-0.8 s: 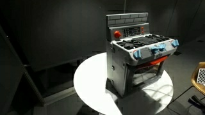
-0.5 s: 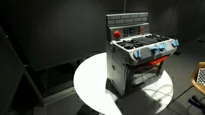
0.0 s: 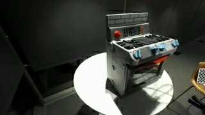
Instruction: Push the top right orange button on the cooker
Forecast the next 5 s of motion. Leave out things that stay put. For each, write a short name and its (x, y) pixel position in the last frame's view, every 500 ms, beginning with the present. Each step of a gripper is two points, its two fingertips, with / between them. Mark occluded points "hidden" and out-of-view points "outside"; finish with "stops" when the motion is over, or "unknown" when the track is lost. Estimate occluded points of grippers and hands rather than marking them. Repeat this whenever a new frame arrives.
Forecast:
black robot gripper: outside outside outside (159, 36)/(173, 33) (155, 34)/(169, 32) (153, 31)/(167, 29) (150, 28)/(163, 27) (146, 29)/(159, 28) (143, 29)/(156, 28) stops

